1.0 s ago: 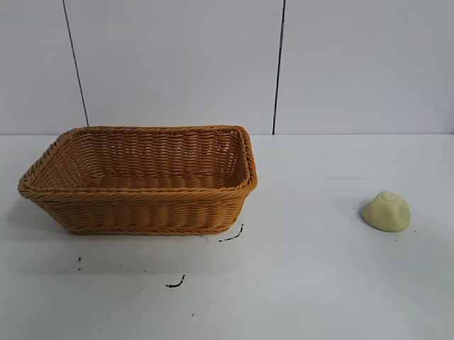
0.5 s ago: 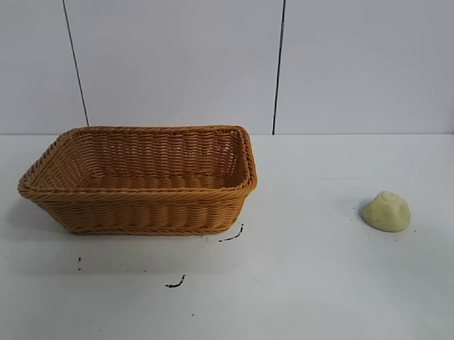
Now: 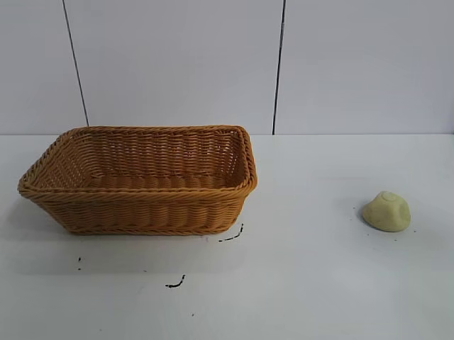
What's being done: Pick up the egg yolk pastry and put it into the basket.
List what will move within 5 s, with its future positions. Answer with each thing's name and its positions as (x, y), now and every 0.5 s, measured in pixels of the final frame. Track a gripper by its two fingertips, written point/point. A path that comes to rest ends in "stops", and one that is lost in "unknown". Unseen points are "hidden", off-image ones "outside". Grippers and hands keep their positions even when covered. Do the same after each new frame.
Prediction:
pale yellow egg yolk pastry: (387, 212) (387, 212) (387, 212) (387, 212) (387, 212) (383, 192) (373, 136) (363, 80) (290, 81) (214, 136) (155, 179)
black robot gripper: outside outside (384, 127)/(453, 125) (359, 183)/(426, 183) (353, 210)/(417, 210) (354, 197)/(409, 194) (352, 142)/(395, 134) (351, 88)/(381, 74) (279, 87)/(307, 73) (204, 141)/(230, 129) (138, 182)/(176, 171)

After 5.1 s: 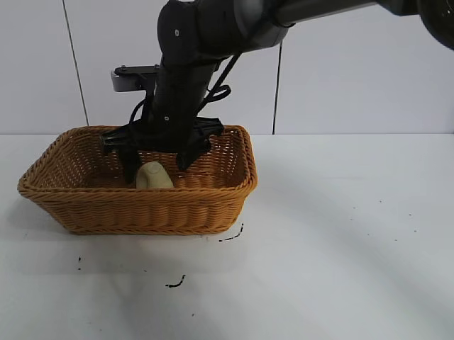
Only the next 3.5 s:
black robot gripper: (129, 183)/(182, 170) (147, 122)/(207, 113) (238, 85)/(295, 80) (339, 76)/(399, 77) (371, 74)/(437, 77) outside outside outside

